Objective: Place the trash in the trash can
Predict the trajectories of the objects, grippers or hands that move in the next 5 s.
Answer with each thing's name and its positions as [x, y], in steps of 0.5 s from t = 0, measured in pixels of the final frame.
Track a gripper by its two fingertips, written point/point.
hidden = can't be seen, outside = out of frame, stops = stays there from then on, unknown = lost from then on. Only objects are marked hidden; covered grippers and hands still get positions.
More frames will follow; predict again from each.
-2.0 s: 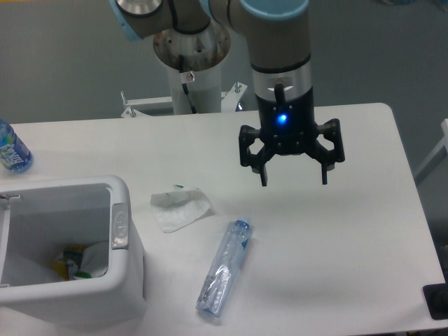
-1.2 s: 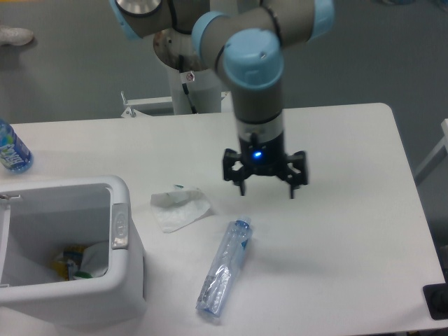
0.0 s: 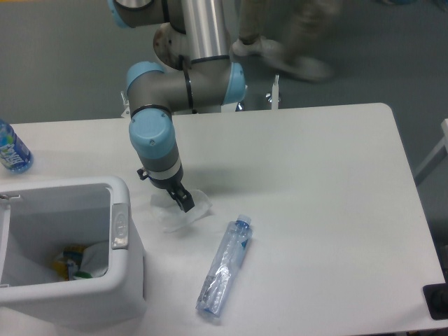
crumpled white plastic wrapper: [181, 209] [186, 208] [191, 208] [223, 189] [184, 190] [146, 212] [112, 239] [94, 254] stops
gripper: [183, 205]/[162, 179] [171, 196]/[171, 196] [176, 196]/[176, 196] [210, 170]/[210, 170] [181, 171]/[181, 171] [100, 192]/[100, 192] [116, 196]/[58, 174] [224, 203]/[168, 199] [297, 224]/[247, 228] [294, 249]/[252, 252] [274, 255]/[235, 245]

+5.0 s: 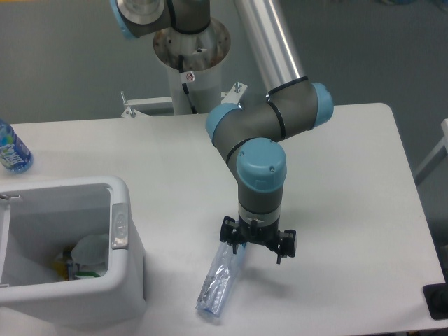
clear empty plastic bottle: [225, 268] [225, 268] [225, 268] [225, 268] [224, 268] [223, 269] [226, 270] [239, 277] [229, 278] [188, 272] [53, 252]
gripper: [274, 255]/[235, 245] [279, 260]/[239, 251] [264, 265]/[225, 255] [244, 267]/[207, 255] [239, 272]/[204, 258] [234, 272]/[210, 263] [236, 274]/[212, 265] [248, 282]/[225, 273] [283, 292]/[251, 286] [221, 287]/[180, 286] [78, 250]/[33, 243]

